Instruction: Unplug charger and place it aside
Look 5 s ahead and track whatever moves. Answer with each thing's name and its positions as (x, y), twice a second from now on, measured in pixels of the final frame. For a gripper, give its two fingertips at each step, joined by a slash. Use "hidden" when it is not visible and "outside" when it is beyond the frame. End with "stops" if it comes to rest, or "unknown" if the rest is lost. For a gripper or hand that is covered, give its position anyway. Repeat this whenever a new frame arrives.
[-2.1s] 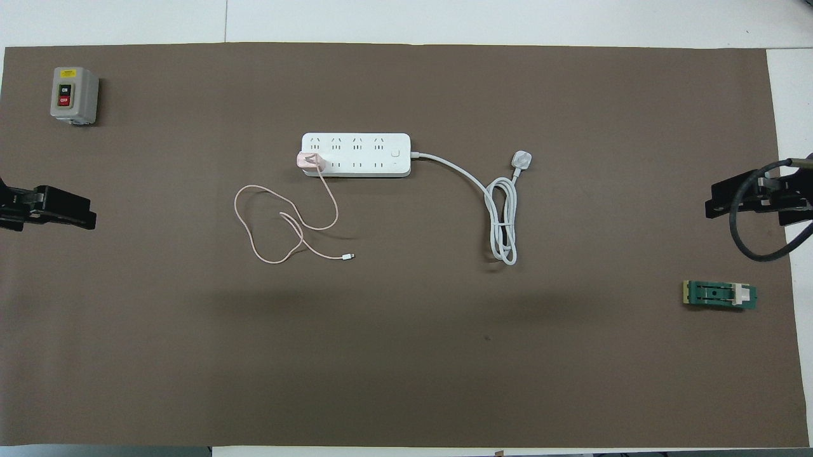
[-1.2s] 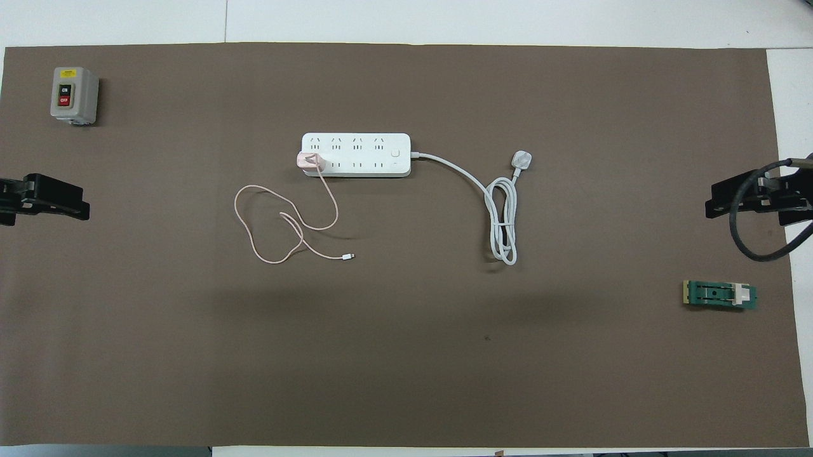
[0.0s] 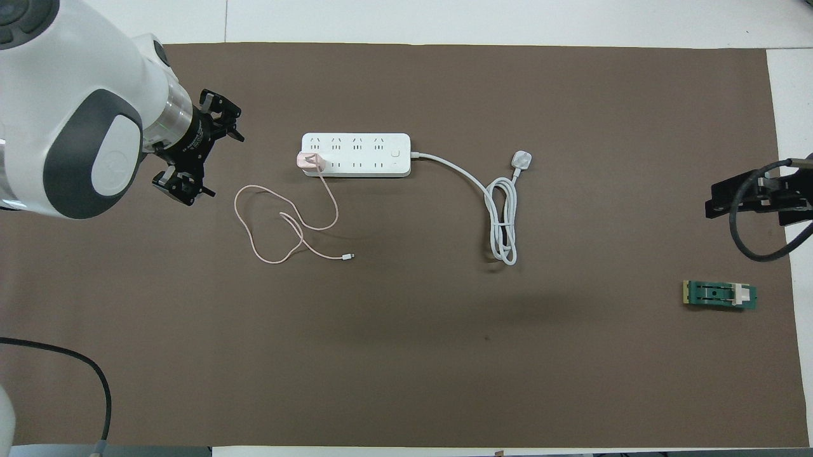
robot's left gripper: (235, 139)/(207, 190) (277, 132)/(269, 181) (292, 130)/(290, 177) (293, 128)/(293, 174) (302, 134)/(302, 179) (308, 139)/(308, 183) stops
robot's right gripper: (780, 217)/(711, 210) (780, 217)/(711, 210) (769, 220)/(703, 195) (710, 234)/(666, 184) (671, 254)/(634, 201) (635, 248)/(614, 192) (575, 233)/(565, 178) (515, 209)/(506, 159) (469, 191)/(462, 145) (435, 198)/(426, 152) (421, 198)/(413, 154)

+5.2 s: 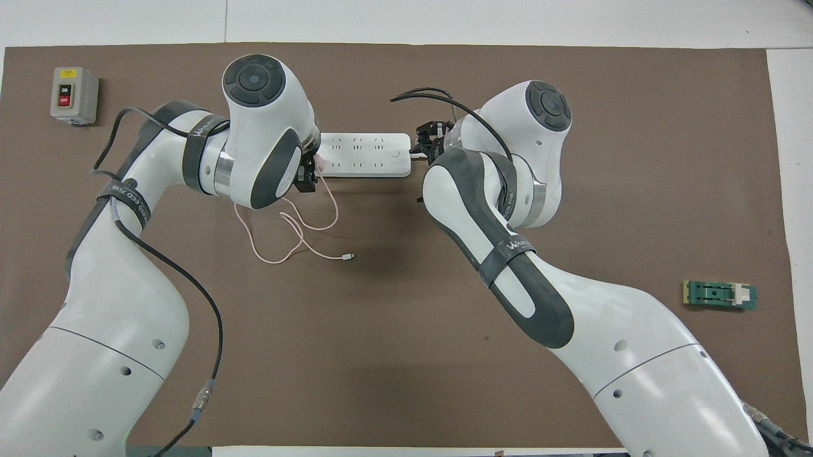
pink charger with cable: (309, 160) (309, 160) (309, 160) (309, 160) (309, 160) (309, 160) (309, 160) (307, 159) (296, 155) (264, 147) (205, 149)
robot's left gripper: (310, 135)/(311, 178) (308, 140)/(309, 184) (308, 141)/(309, 184) (309, 150)/(310, 180) (310, 155)/(310, 170) (310, 155)/(310, 170) (310, 155)/(310, 170) (310, 155)/(310, 170) (293, 151)/(293, 167) (263, 138)/(259, 155) (209, 142)/(199, 159)
robot's right gripper: (422, 197)/(414, 153) (417, 185)/(413, 142) (403, 185)/(399, 141) (405, 184)/(401, 141) (409, 173)/(403, 131) stops

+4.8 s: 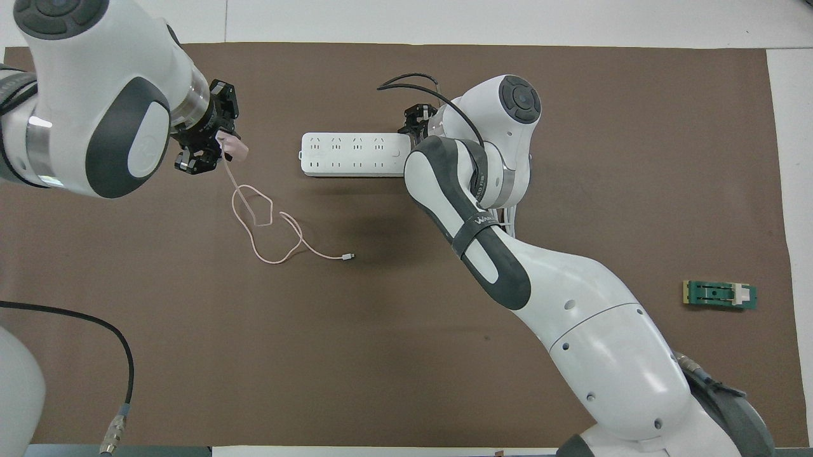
pink charger with cable: (234, 146) (152, 160) (114, 187) (116, 224) (128, 246) (132, 240) stops
robot's left gripper: (231, 139)/(224, 155) (156, 152)/(142, 167) (103, 174)/(84, 181) (129, 212)/(112, 214) (138, 240)/(108, 242) (110, 233)/(62, 238) (42, 209)/outside (53, 201)/outside (86, 208)/(16, 212) (115, 212)/(46, 210) (111, 206)/(42, 205)
robot's right gripper: (408, 172)/(402, 133) (427, 159)/(420, 114) (537, 175)/(506, 133) (679, 177)/(621, 150) (762, 192)/(696, 179) (795, 203)/(728, 195) (800, 190)/(734, 187) (799, 191)/(733, 189) (799, 193)/(732, 192) (800, 186)/(734, 187) (787, 182)/(721, 181)

